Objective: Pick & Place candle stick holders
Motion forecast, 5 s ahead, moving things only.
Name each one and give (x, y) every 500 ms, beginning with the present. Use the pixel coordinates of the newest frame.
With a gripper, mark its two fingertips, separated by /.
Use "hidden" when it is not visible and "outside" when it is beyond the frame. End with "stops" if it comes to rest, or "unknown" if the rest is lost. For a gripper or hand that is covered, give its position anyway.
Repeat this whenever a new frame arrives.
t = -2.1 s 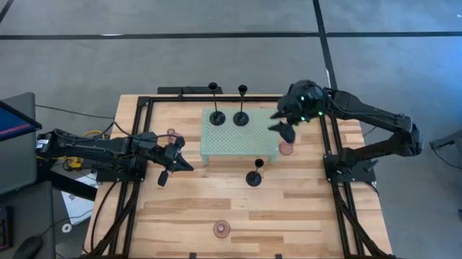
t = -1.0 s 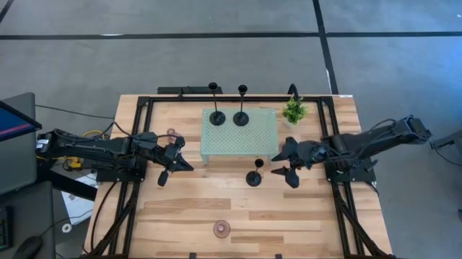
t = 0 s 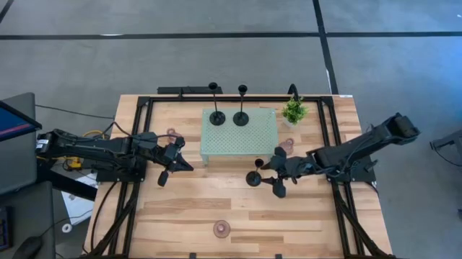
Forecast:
black metal candlestick holder: (255, 174) (255, 174) (255, 173) (258, 170) (261, 164) (263, 147) (264, 128) (265, 108) stops
robot's right gripper: (259, 179)/(260, 169) (255, 171)/(257, 161) (255, 169)/(255, 165) (256, 172)/(256, 171) (261, 162)/(262, 162) (265, 129)/(265, 129) (267, 106)/(267, 106) (265, 100)/(265, 100) (264, 99)/(264, 99) (264, 103)/(267, 97) (279, 108)/(283, 99)

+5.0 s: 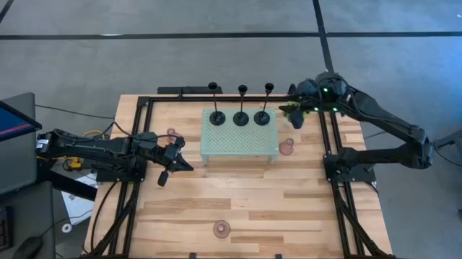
robot's right gripper: (279, 108)/(283, 99) (298, 127)/(300, 121) (299, 144)/(302, 140) (294, 158)/(297, 155) (290, 156)/(293, 153) (288, 160)/(294, 156) (282, 159)/(291, 153) (282, 152)/(292, 145) (280, 147)/(289, 143) (283, 149)/(284, 149) (285, 166)/(285, 166)

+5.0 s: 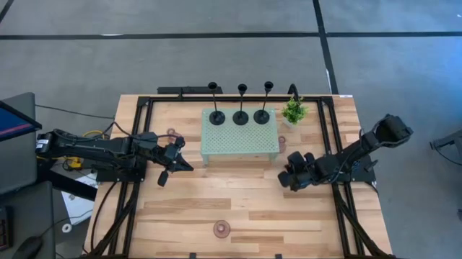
pink glass candle holder: (280, 145) (280, 145) (280, 145) (280, 145) (280, 145) (279, 145) (279, 145) (279, 145) (284, 156) (289, 167) (293, 174)
robot's right gripper: (285, 166)/(285, 166) (291, 163)/(291, 163) (288, 155)/(288, 155) (283, 150)/(283, 150) (278, 148)/(278, 148) (272, 155)/(272, 155) (279, 142)/(279, 142) (281, 141)/(281, 141) (288, 144)/(288, 144) (295, 158)/(295, 158) (292, 178)/(292, 178)

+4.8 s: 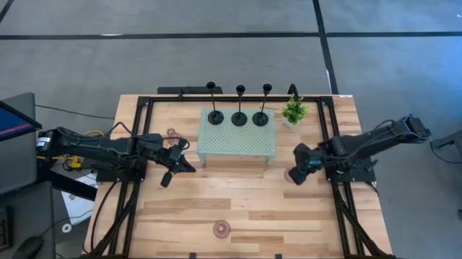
pink glass candle holder: (292, 174) (293, 175) (294, 175) (294, 175) (294, 175) (288, 180) (277, 188) stops
robot's right gripper: (296, 171)/(296, 171) (289, 182)/(289, 182) (294, 176)/(294, 176) (298, 169)/(298, 169) (299, 171)/(299, 171) (297, 173)/(297, 173) (279, 184)/(279, 184) (284, 189)/(284, 189) (295, 189)/(295, 189) (294, 193)/(294, 193) (291, 194)/(291, 194)

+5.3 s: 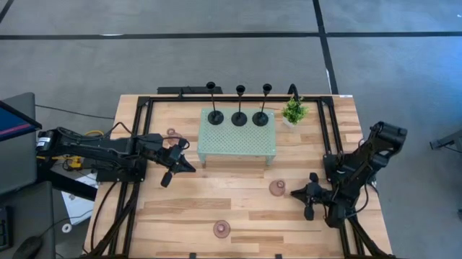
pink glass candle holder: (277, 188) (277, 188) (277, 188) (277, 187) (277, 186) (276, 188) (266, 188) (253, 168) (245, 148) (240, 141) (239, 140)
robot's right gripper: (290, 194)/(290, 193) (286, 195)/(289, 183) (280, 194)/(286, 179) (274, 186)/(281, 171) (273, 185)/(277, 176) (272, 186)/(273, 181) (260, 185)/(263, 180) (247, 165)/(249, 159) (239, 146)/(241, 140) (235, 138)/(237, 133) (233, 135)/(236, 131)

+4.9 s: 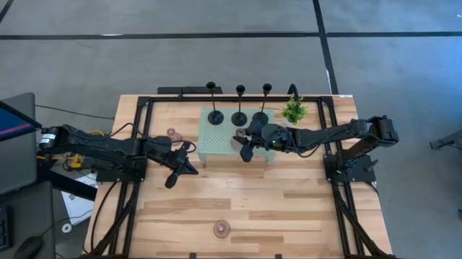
robot's left gripper: (198, 173)/(198, 174) (198, 173)/(198, 174) (198, 173)/(198, 174) (198, 173)/(198, 174) (198, 173)/(198, 174) (198, 174)/(198, 174) (189, 198)/(189, 198) (186, 211)/(186, 212) (197, 222)/(197, 222) (213, 231)/(213, 231) (219, 236)/(218, 237)
robot's right gripper: (233, 136)/(236, 131) (234, 134)/(237, 129) (233, 135)/(236, 130) (231, 135)/(236, 126) (243, 134)/(247, 122) (262, 172)/(263, 158) (250, 200)/(251, 186) (238, 211)/(239, 198) (235, 215)/(235, 202) (234, 211)/(235, 199) (234, 210)/(235, 198)

